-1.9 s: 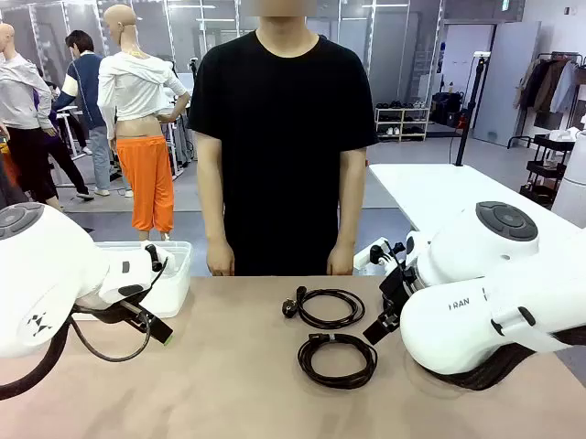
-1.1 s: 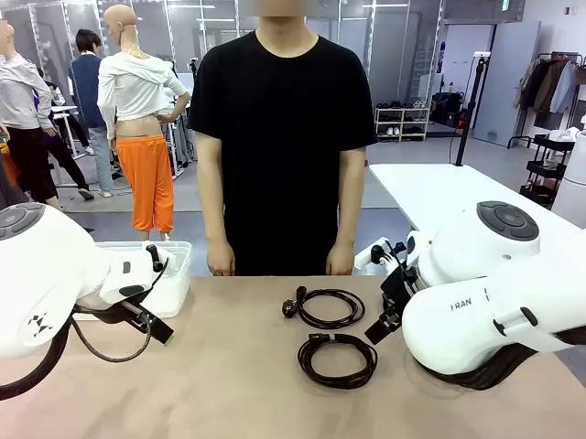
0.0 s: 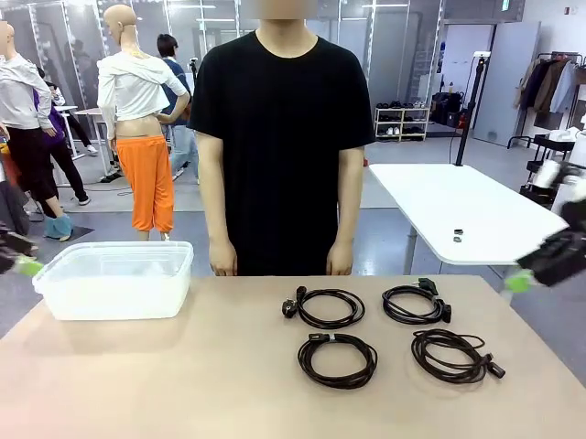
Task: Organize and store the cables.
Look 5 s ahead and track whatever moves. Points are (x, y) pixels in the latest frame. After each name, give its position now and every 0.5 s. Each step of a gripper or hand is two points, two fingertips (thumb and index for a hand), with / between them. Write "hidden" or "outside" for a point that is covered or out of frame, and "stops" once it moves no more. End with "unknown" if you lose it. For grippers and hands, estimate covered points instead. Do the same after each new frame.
black coiled power cable: (326, 308) (326, 308) (326, 308) (326, 308) (323, 299) (300, 248) (297, 201) (343, 192) (377, 188) (401, 185) (409, 187)
hand on the left: (235, 273)/(229, 279) (235, 273)/(229, 279) (231, 273)/(224, 279) (225, 273)/(218, 279) (213, 273)/(206, 277) (249, 242)/(248, 251) (301, 177)/(312, 198) (359, 180)/(363, 192) (409, 175)/(410, 187) (445, 195)/(449, 203) (458, 227)/(469, 227)
hand on the right: (328, 273)/(334, 278) (328, 273)/(333, 277) (318, 270)/(323, 275) (295, 283)/(311, 293) (289, 287)/(306, 295) (288, 234)/(301, 241) (294, 176)/(301, 189) (352, 176)/(358, 187) (392, 170)/(396, 180) (417, 168)/(419, 176) (421, 172)/(423, 181)
robot's left gripper: (46, 271)/(38, 248) outside outside stops
robot's right gripper: (512, 265)/(503, 284) outside outside outside outside outside outside outside (554, 254)/(533, 267) (522, 245)/(491, 251) (489, 268)/(451, 267)

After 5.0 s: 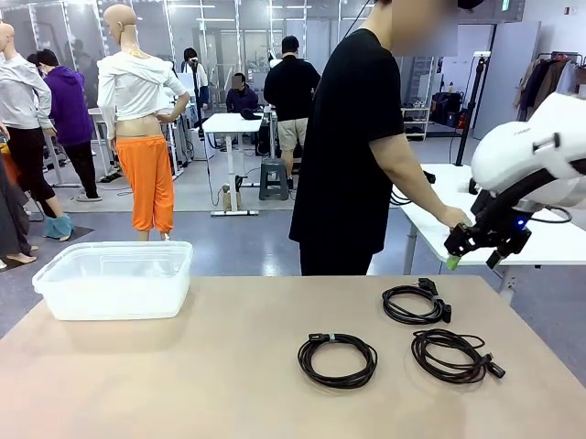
black coiled power cable: (409, 187) (426, 187) (396, 179) (325, 178) (283, 177) (280, 181) (296, 185) (305, 188) (304, 190) (294, 191) (294, 191)
black power cable with gray strap: (417, 303) (417, 303) (417, 303) (417, 303) (417, 303) (417, 303) (415, 301) (418, 287) (404, 282) (326, 294) (253, 317)
small gray cable tie: (459, 229) (438, 173) (405, 157) (326, 164) (273, 162) (277, 158) (291, 161) (299, 159) (300, 172) (295, 176) (294, 174)
hand on the left: (458, 227)/(469, 227) (438, 169)/(438, 176) (401, 150)/(403, 160) (325, 156)/(327, 165) (271, 162)/(271, 169) (275, 155)/(273, 166) (287, 159)/(284, 170) (297, 154)/(300, 159) (295, 166)/(301, 174) (291, 174)/(297, 183) (291, 171)/(296, 178)
hand on the right: (421, 172)/(423, 181) (435, 163)/(438, 169) (409, 152)/(412, 161) (331, 160)/(335, 172) (287, 159)/(291, 169) (284, 153)/(287, 158) (298, 153)/(300, 159) (305, 157)/(302, 164) (299, 166)/(306, 171) (295, 171)/(297, 176) (297, 169)/(299, 176)
robot's right gripper: (489, 268)/(451, 267) (472, 278)/(436, 277) (461, 292)/(425, 291) (456, 298)/(421, 297) (450, 302)/(421, 302) (445, 305)/(427, 305) (440, 305)/(434, 305) (446, 284)/(439, 284) (437, 278)/(430, 276) (361, 286)/(353, 284) (281, 307)/(274, 306)

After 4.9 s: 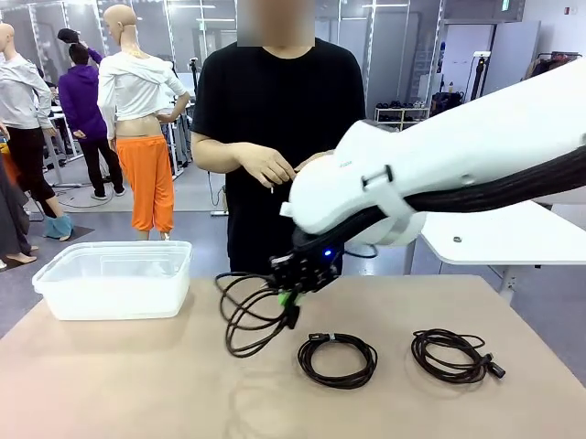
black power cable with gray strap: (257, 312) (234, 340) (224, 353) (224, 353) (227, 366) (230, 379) stops
hand on the left: (289, 171)/(295, 178) (295, 172)/(301, 178) (298, 172)/(303, 177) (298, 172)/(303, 177) (298, 172)/(303, 178) (298, 172)/(302, 178) (297, 171)/(302, 176) (296, 169)/(301, 174) (294, 164)/(299, 166) (291, 164)/(296, 165) (289, 162)/(295, 163)
robot's right gripper: (294, 301)/(287, 300) (258, 335)/(250, 335) (257, 339)/(250, 338) (258, 339)/(250, 338) (270, 353)/(242, 352) (277, 347)/(236, 348) (329, 319)/(296, 327) (438, 326)/(414, 338) (528, 309)/(508, 315) outside outside

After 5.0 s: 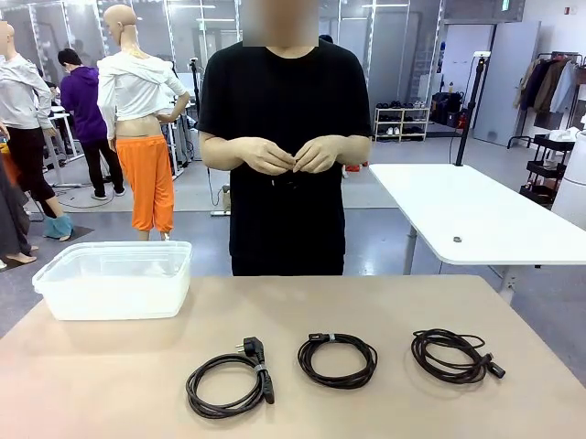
small gray cable tie: (294, 165) (293, 166) (296, 162) (299, 158) (300, 159) (301, 160) (302, 161) (306, 165) (305, 165) (302, 167) (301, 169)
hand on the right: (296, 159)/(294, 170) (295, 162)/(296, 171) (296, 158)/(297, 167) (302, 154)/(301, 164) (304, 156)/(304, 166) (306, 158)/(307, 168) (308, 160)/(310, 170) (308, 160)/(312, 169) (306, 161)/(309, 168) (301, 159)/(303, 166) (301, 161)/(303, 167)
robot's left gripper: outside outside (45, 267)/(27, 244) (139, 298)/(109, 271) (236, 337)/(201, 309) (262, 338)/(228, 310) (259, 336)/(225, 310) (259, 336)/(213, 333) (273, 348)/(227, 357) (282, 367)/(239, 376) (263, 373)/(253, 375)

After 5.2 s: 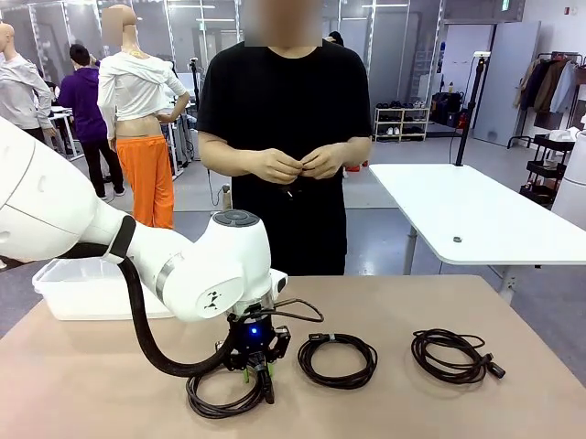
black coiled power cable: (303, 185) (303, 184) (305, 186) (310, 186) (320, 173) (336, 154) (348, 146) (353, 140) (357, 146) (359, 150) (360, 151)
black power cable with gray strap: (231, 381) (213, 364) (185, 318) (176, 309) (167, 304) (138, 278) (101, 256) (100, 252) (119, 270) (132, 283) (133, 288)
small gray cable tie: (301, 170) (302, 168) (305, 170) (312, 173) (318, 155) (329, 131) (345, 121) (351, 115) (357, 124) (361, 130) (363, 133)
hand on the left: (297, 167)/(302, 166) (298, 164)/(303, 162) (299, 167)/(304, 167) (306, 171)/(312, 171) (313, 156)/(319, 155) (325, 132)/(330, 134) (340, 122)/(346, 125) (348, 117)/(354, 123) (352, 123)/(359, 128) (357, 125)/(362, 132) (362, 122)/(364, 132)
hand on the right: (301, 162)/(303, 168) (303, 161)/(303, 169) (306, 165)/(306, 172) (315, 166)/(313, 174) (320, 148)/(319, 155) (329, 124)/(330, 132) (346, 115)/(346, 127) (355, 111)/(354, 122) (361, 120)/(360, 127) (365, 128)/(363, 132) (368, 131)/(364, 135)
robot's left gripper: (266, 372)/(250, 376) (254, 357)/(246, 358) (227, 305)/(218, 304) (221, 303)/(212, 302) (220, 304)/(211, 303) (177, 270)/(169, 269) (136, 246)/(129, 245) (131, 242)/(124, 242) (140, 256)/(124, 256) (147, 253)/(114, 253) (148, 249)/(112, 250)

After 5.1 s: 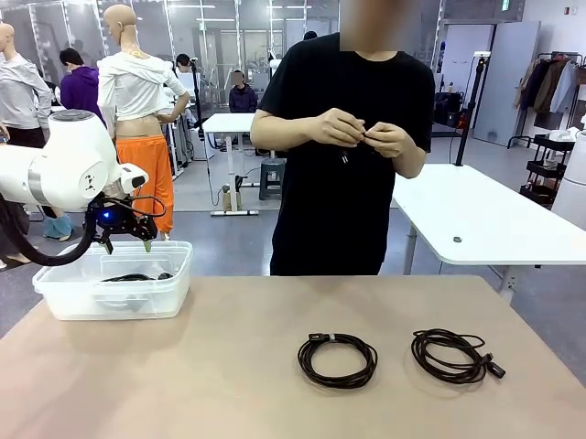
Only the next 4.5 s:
black coiled power cable: (360, 151) (352, 187) (335, 218) (336, 247) (354, 282) (374, 304) (375, 308) stops
small gray cable tie: (363, 134) (354, 174) (330, 226) (337, 258) (358, 296) (380, 319) stops
hand on the left: (363, 122)/(364, 132) (354, 167)/(353, 178) (325, 220)/(320, 229) (331, 250)/(332, 261) (341, 284)/(342, 295) (296, 274)/(298, 283) (238, 267)/(236, 275) (226, 273)/(220, 281) (235, 273)/(228, 280) (243, 273)/(236, 280)
hand on the right: (368, 132)/(364, 135) (358, 169)/(355, 174) (336, 214)/(348, 231) (355, 241)/(351, 249) (384, 273)/(369, 274) (398, 292)/(400, 295) (390, 268)/(400, 274) (376, 254)/(383, 260) (361, 258)/(366, 265) (346, 262)/(348, 269)
robot's left gripper: (148, 249)/(113, 250) (148, 250)/(113, 252) (150, 246)/(116, 246) (132, 227)/(104, 221) (46, 274)/(35, 255) outside outside stops
robot's right gripper: outside outside outside outside outside outside outside outside outside (567, 277)/(560, 300)

